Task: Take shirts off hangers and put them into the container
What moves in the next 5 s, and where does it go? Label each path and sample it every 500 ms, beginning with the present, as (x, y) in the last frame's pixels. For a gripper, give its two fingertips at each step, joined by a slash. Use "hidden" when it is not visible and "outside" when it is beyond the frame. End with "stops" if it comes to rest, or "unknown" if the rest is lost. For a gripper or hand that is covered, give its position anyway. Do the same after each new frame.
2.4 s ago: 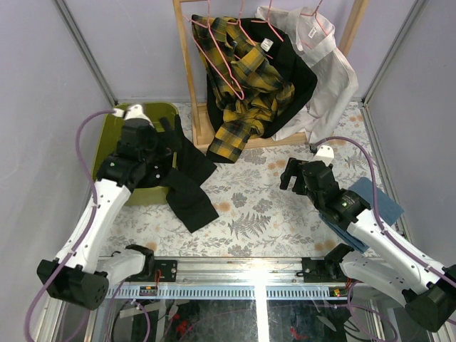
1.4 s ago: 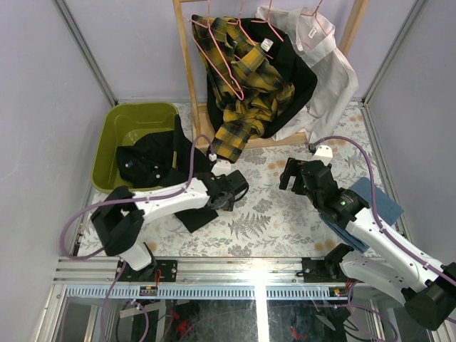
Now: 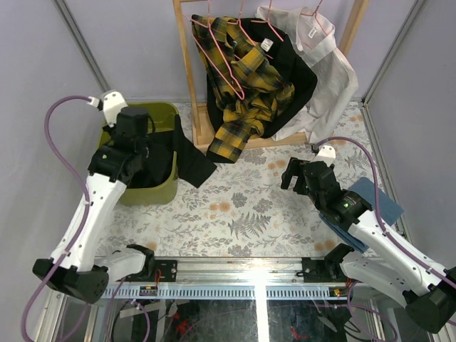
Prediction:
black shirt: (158, 155) (158, 155) (158, 155) (157, 156) (157, 156) (155, 156) (152, 157) (149, 158) (146, 160) stops
robot's left gripper: (128, 133)/(128, 133) (121, 162)/(147, 151) (148, 142)/(173, 132) (199, 165)/(222, 164) (195, 170)/(217, 168) (200, 173)/(206, 173) (200, 149)/(200, 149) (135, 96)/(135, 96) (128, 137)/(140, 131) (127, 138)/(149, 127) (143, 170)/(157, 164)

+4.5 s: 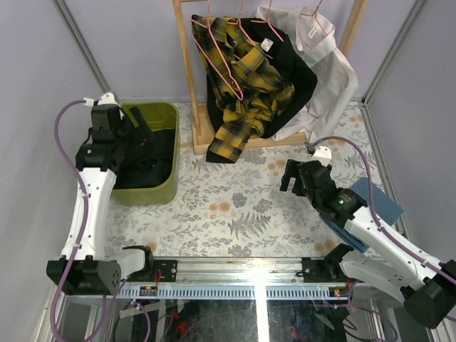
robot's left gripper: (128, 142)/(150, 131) (144, 172)/(157, 167) (160, 185)/(165, 183) (144, 170)/(163, 162) (126, 186)/(145, 172) (124, 173)/(143, 156) (127, 159)/(147, 143) (144, 175)/(164, 165) (138, 171)/(159, 162) stops
robot's right gripper: (283, 178)/(307, 181) (281, 178)/(304, 181) (279, 177)/(302, 180) (280, 173)/(305, 174) (280, 165)/(305, 165) (278, 135)/(307, 131) (284, 88)/(310, 88) (270, 77)/(292, 71) (260, 78)/(277, 71) (248, 95)/(259, 89) (247, 88)/(255, 85)

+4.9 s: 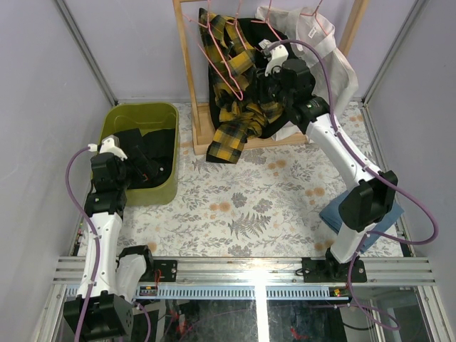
yellow plaid shirt: (239, 87) (239, 87) (241, 86) (246, 84) (251, 87) (265, 100) (285, 114) (305, 136) (284, 158) (264, 178) (258, 191)
pink hanger: (233, 41) (231, 41) (236, 40) (250, 36) (258, 37) (281, 43) (314, 61) (331, 92) (296, 120) (264, 145) (253, 150)
robot's left gripper: (135, 173)/(156, 162) (135, 174)/(157, 163) (135, 175)/(157, 164) (135, 175)/(157, 164) (135, 175)/(157, 164) (135, 175)/(156, 164) (135, 175)/(156, 164) (135, 175)/(156, 164) (135, 175)/(156, 164) (126, 169)/(148, 157) (114, 159)/(135, 142)
robot's right gripper: (247, 90)/(256, 86) (250, 82)/(250, 82) (253, 78)/(253, 78) (260, 70)/(260, 70) (268, 71)/(269, 71) (290, 85)/(290, 85) (337, 111)/(337, 110) (365, 150)/(365, 150) (336, 170)/(336, 170) (321, 171)/(321, 171) (290, 174)/(290, 173)

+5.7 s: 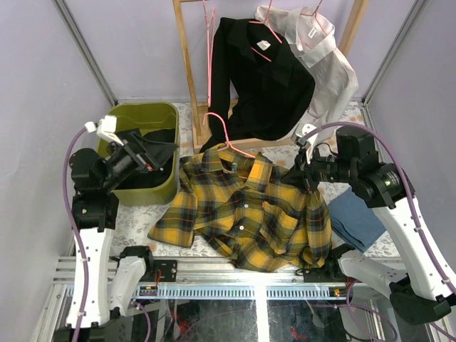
pink hanger: (237, 157) (237, 158) (237, 158) (237, 158) (237, 158) (237, 158) (237, 158) (237, 158) (233, 160) (231, 163) (229, 166)
robot's left gripper: (164, 146)/(178, 143) (209, 149)/(223, 153) (219, 136)/(232, 139) (223, 136)/(230, 138) (227, 137)/(232, 138) (232, 139)/(232, 139) (228, 138)/(233, 139) (228, 137)/(235, 139) (231, 140)/(231, 140) (227, 146)/(228, 146) (231, 148)/(231, 149)
robot's right gripper: (281, 179)/(281, 179) (279, 180)/(280, 179) (279, 181)/(279, 181) (279, 181)/(279, 181) (279, 182)/(279, 181) (278, 182)/(279, 182) (278, 183)/(278, 183) (278, 183)/(278, 183) (275, 187)/(282, 174) (268, 169)/(280, 155) (258, 167)/(259, 166)

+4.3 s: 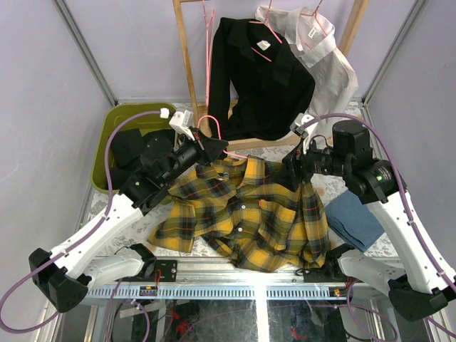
yellow plaid shirt: (247, 212) (247, 212) (247, 209) (247, 206) (247, 203) (245, 204) (245, 204) (243, 203) (243, 203) (242, 207) (236, 214)
pink hanger: (231, 161) (231, 167) (224, 164) (217, 161) (216, 161) (215, 160) (215, 160) (215, 161) (216, 162) (217, 162) (220, 166)
robot's left gripper: (227, 141)/(227, 141) (232, 149)/(232, 149) (229, 148)/(230, 148) (206, 143)/(206, 143) (206, 144)/(207, 144) (205, 143)/(205, 143) (205, 143)/(206, 143) (206, 144)/(206, 144) (208, 147)/(208, 147) (209, 146)/(209, 146) (213, 148)/(214, 148)
robot's right gripper: (271, 178)/(282, 160) (257, 169)/(262, 163) (263, 163)/(263, 163) (282, 152)/(282, 152) (290, 147)/(293, 146) (270, 149)/(284, 138) (267, 154)/(278, 148) (291, 146)/(291, 146) (287, 147)/(289, 146) (285, 159)/(302, 149) (290, 161)/(313, 143)

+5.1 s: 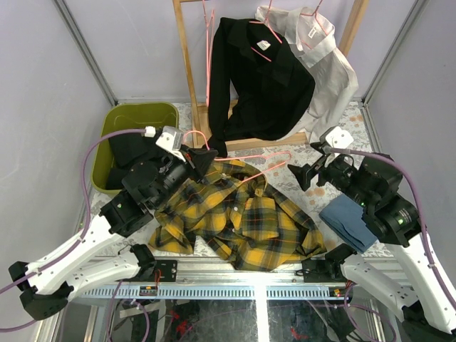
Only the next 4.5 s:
pink hanger: (222, 167) (224, 173) (226, 177) (225, 177) (223, 178) (222, 178) (223, 175) (226, 173) (231, 170) (246, 165)
robot's left gripper: (216, 150)/(217, 150) (229, 160)/(230, 160) (227, 161)/(227, 162) (227, 164)/(227, 164) (219, 164)/(220, 164) (210, 158)/(227, 171) (198, 165)/(218, 175) (193, 167)/(199, 168) (184, 167)/(184, 167) (174, 168)/(174, 168)
robot's right gripper: (287, 164)/(309, 144) (275, 187)/(287, 162) (279, 194)/(286, 177) (280, 198)/(283, 184) (279, 198)/(279, 197) (281, 197)/(281, 197) (280, 194)/(280, 194) (282, 193)/(282, 193) (289, 193)/(289, 193) (311, 195)/(311, 195)

